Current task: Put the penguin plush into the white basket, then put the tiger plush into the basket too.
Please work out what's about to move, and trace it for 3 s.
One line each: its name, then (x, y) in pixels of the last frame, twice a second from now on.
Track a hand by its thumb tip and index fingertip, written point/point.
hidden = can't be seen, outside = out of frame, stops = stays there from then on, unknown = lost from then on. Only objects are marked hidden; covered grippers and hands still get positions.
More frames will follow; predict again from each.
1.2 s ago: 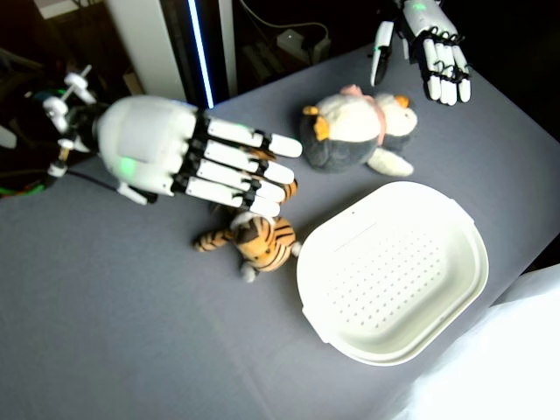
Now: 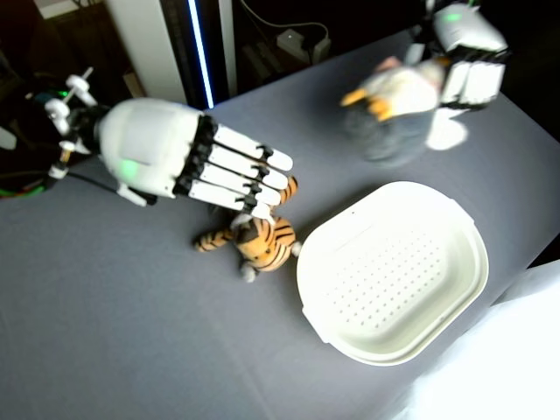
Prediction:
gray and white penguin plush: (403, 110) (437, 159) (444, 214) stops
orange striped tiger plush: (250, 214) (250, 214) (250, 214) (250, 214) (251, 213) (306, 240) (381, 274)
left robot hand: (239, 150)/(291, 164) (236, 150)/(289, 161) (233, 149)/(284, 157) (227, 159)/(272, 167) (232, 171)/(268, 184) (287, 190)/(318, 193) (362, 213)/(396, 216)
right robot hand: (407, 73)/(447, 104) (425, 108)/(486, 138) (415, 150)/(490, 179) (391, 105)/(482, 93) (387, 96)/(487, 78) (386, 92)/(488, 73) (384, 87)/(489, 67)

